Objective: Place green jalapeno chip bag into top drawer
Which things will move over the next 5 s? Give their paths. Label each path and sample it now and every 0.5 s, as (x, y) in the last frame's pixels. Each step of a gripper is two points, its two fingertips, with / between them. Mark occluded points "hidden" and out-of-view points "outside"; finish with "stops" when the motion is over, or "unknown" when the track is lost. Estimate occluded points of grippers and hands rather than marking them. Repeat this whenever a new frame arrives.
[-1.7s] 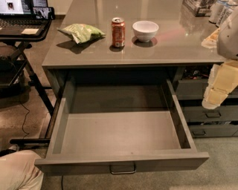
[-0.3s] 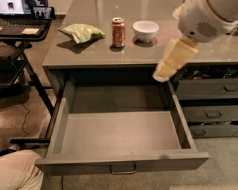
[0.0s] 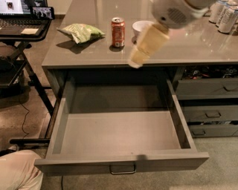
robot gripper with tan fingers: (134, 65)/(154, 5) (111, 55)/(129, 3) (88, 46)/(105, 0) (86, 51)/(99, 2) (84, 53)/(93, 3) (82, 53)/(88, 2) (85, 51)/(88, 3) (87, 50)/(89, 3) (85, 50)/(88, 4) (83, 50)/(88, 4) (80, 48)/(89, 5)

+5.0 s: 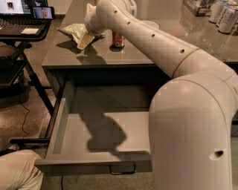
green jalapeno chip bag: (81, 33) (81, 33) (81, 33) (81, 32) (81, 31) (80, 30) (80, 29) (79, 28) (76, 26) (67, 23) (64, 25)
robot gripper with tan fingers: (80, 48)/(89, 5) (78, 48)/(88, 6) (76, 49)/(88, 9) (75, 49)/(89, 12) (75, 46)/(86, 17) (77, 41)/(85, 20) (79, 36)/(83, 24) (81, 30)/(83, 25) (81, 24)/(82, 19) (73, 18)/(74, 12) (70, 18)/(70, 12)

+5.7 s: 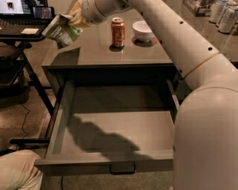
green jalapeno chip bag: (63, 31) (61, 37) (64, 48) (71, 75) (78, 102) (86, 106) (91, 105) (93, 106) (95, 106) (96, 109) (97, 113)
robot gripper with tan fingers: (68, 23)/(69, 16) (68, 27)/(69, 20) (71, 35)/(72, 27) (78, 63)/(79, 56) (84, 91)/(85, 85) (91, 98)/(91, 93) (96, 99)/(96, 94) (98, 100)/(97, 95) (100, 101)/(99, 96) (106, 109)/(99, 95) (113, 116)/(99, 94)

